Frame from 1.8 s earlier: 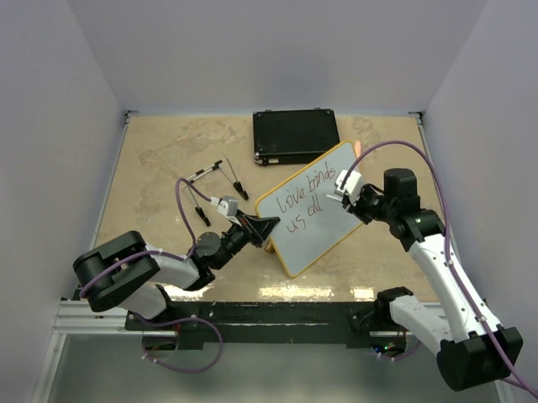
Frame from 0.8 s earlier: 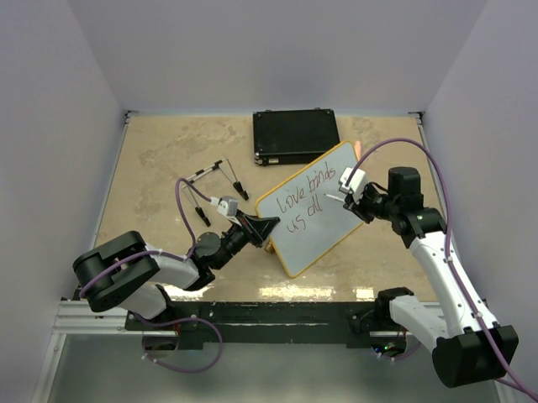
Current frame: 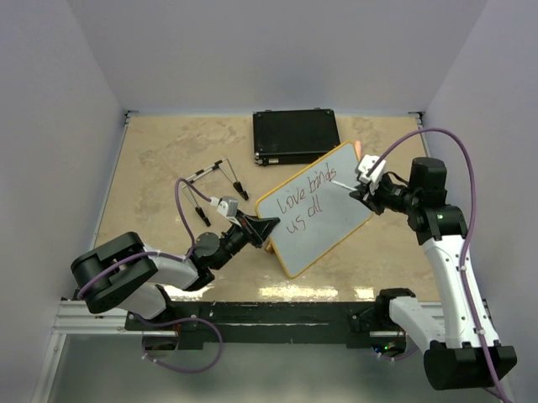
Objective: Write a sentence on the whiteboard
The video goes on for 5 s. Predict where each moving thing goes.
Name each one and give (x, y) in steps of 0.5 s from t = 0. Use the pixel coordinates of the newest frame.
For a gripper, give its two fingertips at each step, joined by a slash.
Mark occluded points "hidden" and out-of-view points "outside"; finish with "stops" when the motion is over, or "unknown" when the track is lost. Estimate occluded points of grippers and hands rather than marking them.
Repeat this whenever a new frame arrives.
white marker pen: (348, 187) (346, 192) (342, 200) (341, 202) (352, 196) (357, 197) (353, 206) (352, 209) stops
robot's right gripper: (351, 193)/(353, 189) (351, 198)/(352, 194) (345, 206)/(346, 203) (344, 208)/(345, 204) (356, 200)/(358, 197) (361, 202)/(363, 199) (357, 214)/(358, 210) stops

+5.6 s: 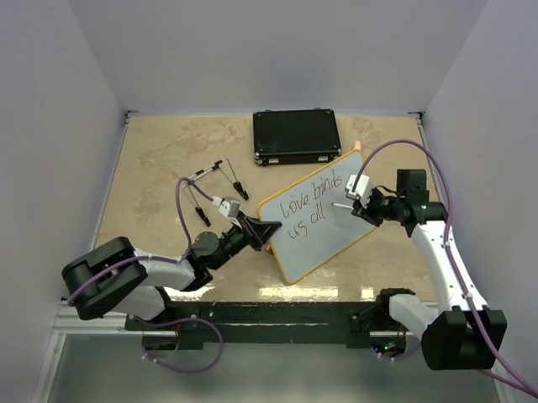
white marker pen: (348, 207) (346, 209) (346, 213) (347, 206) (347, 203) (351, 207) (351, 202) (351, 194) stops
robot's right gripper: (352, 211)/(354, 208) (348, 214)/(349, 210) (350, 217)/(351, 214) (352, 211)/(353, 208) (352, 208)/(354, 204) (355, 212)/(357, 209) (357, 206)/(358, 203) (354, 198)/(356, 195) (354, 202)/(355, 199) (357, 213)/(359, 210) (358, 199)/(360, 196)

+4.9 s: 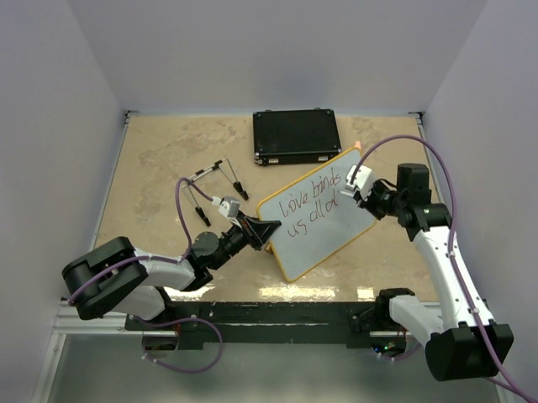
yellow-framed whiteboard: (319, 214) (319, 214) (319, 214) (319, 214) (319, 214) (322, 208) (323, 181) (301, 153) (258, 143) (227, 153) (219, 164)
white marker pen: (354, 196) (353, 193) (354, 202) (357, 205) (363, 183) (371, 167) (371, 168) (369, 171) (360, 174) (349, 178) (342, 184)
robot's left gripper: (279, 221)/(280, 222) (279, 221)/(280, 222) (279, 221)/(280, 222) (279, 221)/(280, 222) (280, 222)/(280, 222) (284, 210)/(285, 210) (283, 182)/(284, 182) (272, 150)/(272, 151) (200, 137)/(201, 137) (192, 159)/(193, 160) (184, 157)/(185, 158)
robot's right gripper: (358, 201)/(360, 198) (357, 197)/(359, 194) (357, 206)/(359, 203) (363, 211)/(365, 208) (366, 189)/(368, 186) (377, 165)/(380, 161) (372, 172)/(374, 168) (371, 174)/(373, 169) (363, 178)/(365, 173) (351, 183)/(353, 180) (346, 189)/(347, 186)

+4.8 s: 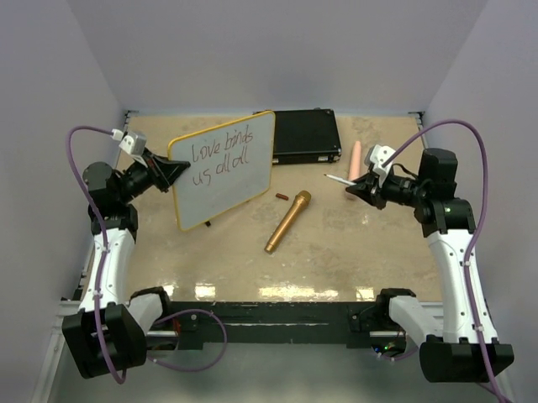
yellow-framed whiteboard: (223, 169) (213, 155) (214, 163) (208, 165) (209, 164) (212, 164) (214, 164) (212, 164) (208, 164) stops
white marker pen: (345, 181) (339, 187) (335, 191) (335, 193) (334, 194) (333, 195) stops
robot's left gripper: (188, 161)/(188, 162) (176, 151)/(177, 151) (175, 165)/(176, 165) (167, 167)/(167, 167) (167, 162)/(167, 162) (170, 167)/(171, 167) (173, 171)/(174, 171) (169, 172)/(173, 174) (161, 171)/(168, 174) (156, 168)/(167, 174) (143, 165)/(166, 175)
robot's right gripper: (348, 187)/(349, 183) (343, 192)/(344, 189) (339, 196)/(340, 192) (339, 198)/(340, 194) (338, 198)/(339, 194) (338, 200)/(339, 197) (336, 202)/(337, 199) stops

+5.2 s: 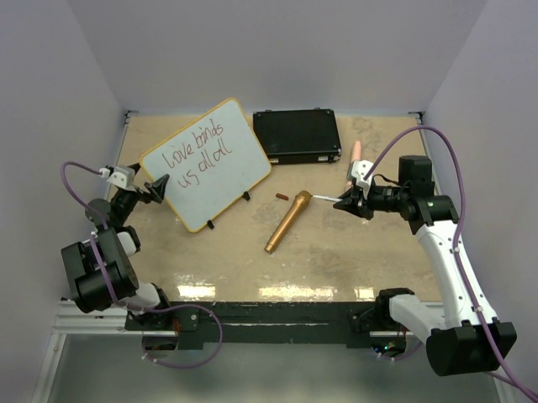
robot's left gripper: (141, 164)/(167, 175) (126, 158)/(157, 166) (151, 149)/(175, 149) (256, 196)/(281, 191) (277, 193)/(287, 185) (279, 191)/(288, 183) (278, 198)/(287, 191) (275, 202)/(283, 196) (268, 208)/(273, 204) (259, 203)/(278, 202) (274, 183)/(286, 186)

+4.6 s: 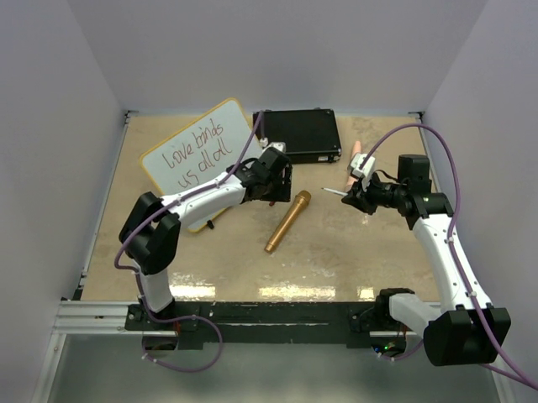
white marker pen: (338, 193) (338, 193) (338, 193) (338, 193) (338, 193) (333, 195) (323, 197) (318, 189) (313, 185) (309, 185) (308, 185)
small red marker cap: (273, 200) (273, 200) (273, 200) (273, 200) (274, 200) (279, 194) (283, 181) (283, 178) (286, 176) stops
robot's left gripper: (266, 196)/(287, 197) (275, 183)/(286, 186) (271, 192)/(280, 195) (272, 198)/(276, 200) (276, 198)/(276, 198) (282, 185)/(283, 185) (279, 178)/(279, 178) (274, 176)/(274, 176) (281, 174)/(281, 174) stops
robot's right gripper: (343, 198)/(345, 195) (343, 199)/(344, 197) (343, 200)/(344, 197) (343, 200)/(344, 197) (343, 200)/(344, 197) (343, 200)/(344, 197) (323, 200)/(324, 197) (317, 192)/(319, 190) (314, 193)/(316, 191) stops

